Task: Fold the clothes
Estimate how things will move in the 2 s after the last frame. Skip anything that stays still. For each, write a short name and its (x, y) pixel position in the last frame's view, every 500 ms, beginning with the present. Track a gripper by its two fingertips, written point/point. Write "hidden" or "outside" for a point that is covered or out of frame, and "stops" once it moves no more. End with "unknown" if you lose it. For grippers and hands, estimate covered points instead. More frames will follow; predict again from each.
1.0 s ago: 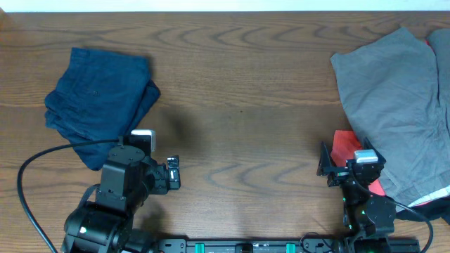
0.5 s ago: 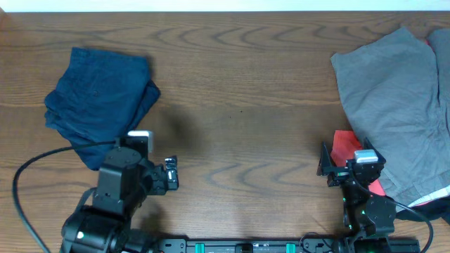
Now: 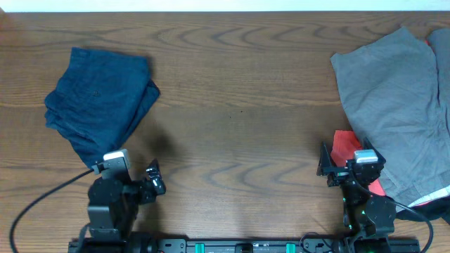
robot's left gripper: (121, 169)/(157, 162) (120, 150)/(154, 143) (118, 147)/(153, 141) stops

